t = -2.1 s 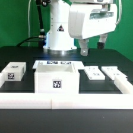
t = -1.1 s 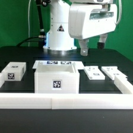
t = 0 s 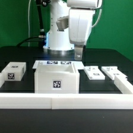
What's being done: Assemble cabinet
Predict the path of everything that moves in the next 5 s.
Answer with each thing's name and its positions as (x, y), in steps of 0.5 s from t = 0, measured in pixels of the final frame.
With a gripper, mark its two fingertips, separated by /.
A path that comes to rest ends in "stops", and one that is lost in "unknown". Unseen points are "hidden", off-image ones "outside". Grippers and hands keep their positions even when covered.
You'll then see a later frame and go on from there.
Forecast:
white cabinet body: (57, 79) (57, 79) (57, 79) (57, 79) (57, 79) (57, 79) (57, 78) (57, 77) (65, 80) (78, 82) (87, 84)
gripper: (79, 58)/(82, 51) (72, 64)/(68, 57) (69, 65)/(66, 58) (66, 65)/(63, 58) (66, 71)/(64, 62) (64, 75)/(63, 66) (64, 72)/(63, 68) (64, 70)/(64, 70) (66, 71)/(66, 70) (87, 75)/(87, 74) (88, 75)/(88, 74)

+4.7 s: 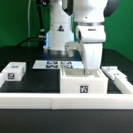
white cabinet body: (83, 83) (89, 84) (98, 85) (103, 85) stops
gripper: (87, 75)/(87, 74) (94, 76)/(93, 75) (106, 76)/(106, 76) (108, 78)/(107, 78) (108, 80)/(106, 76) (110, 83)/(105, 73) (110, 72)/(105, 64) (109, 64)/(106, 57) (114, 65)/(109, 58) (119, 71)/(113, 64) (118, 74)/(112, 66)

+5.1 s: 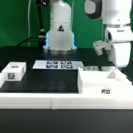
white cabinet door: (114, 73) (115, 73) (114, 73) (112, 69) (110, 65) (107, 63) (105, 64) (105, 65) (104, 64) (104, 64) (105, 66)
gripper: (118, 75)/(112, 67) (116, 74)/(113, 68) (115, 71)/(114, 70) (115, 71)/(114, 70) (113, 63)/(112, 62) (105, 59)/(105, 59) (105, 61)/(105, 60) (105, 61)/(104, 61) (104, 60)/(104, 60) (104, 60)/(104, 60) (105, 63)/(105, 62)

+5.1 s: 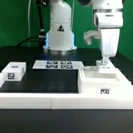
white cabinet door: (106, 67) (106, 68) (107, 70) (108, 72) (111, 76) (111, 77) stops
gripper: (106, 63)/(105, 63) (105, 64)/(105, 63) (107, 66)/(107, 66) (107, 67)/(107, 67) (111, 73)/(110, 72) (111, 74)/(110, 72) (113, 77)/(108, 69) (111, 68)/(107, 61) (104, 60)/(102, 54) (102, 59)/(99, 53) (100, 60)/(96, 54)

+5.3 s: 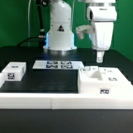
white cabinet door: (95, 73) (95, 73) (95, 73) (95, 73) (95, 73) (94, 73) (94, 72) (92, 66) (89, 63) (89, 64) (90, 65)
gripper: (99, 61)/(95, 55) (94, 66)/(91, 60) (97, 67)/(94, 61) (95, 71)/(93, 65) (94, 73)/(93, 67) (93, 70)/(93, 70) (93, 70)/(93, 70) (92, 62)/(91, 61) (88, 59)/(88, 58) (88, 60)/(88, 59) (89, 62)/(89, 61)

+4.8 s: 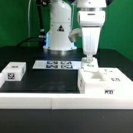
white cabinet door: (90, 65) (90, 66) (90, 66) (91, 68) (92, 70) (93, 72) (94, 74) (95, 76) stops
gripper: (90, 61)/(90, 60) (89, 62)/(89, 62) (88, 63)/(88, 62) (89, 64)/(89, 64) (90, 66)/(90, 66) (91, 67)/(90, 67) (94, 72)/(93, 71) (94, 73)/(93, 72) (96, 76)/(91, 70) (94, 66)/(92, 61) (93, 58)/(99, 55)

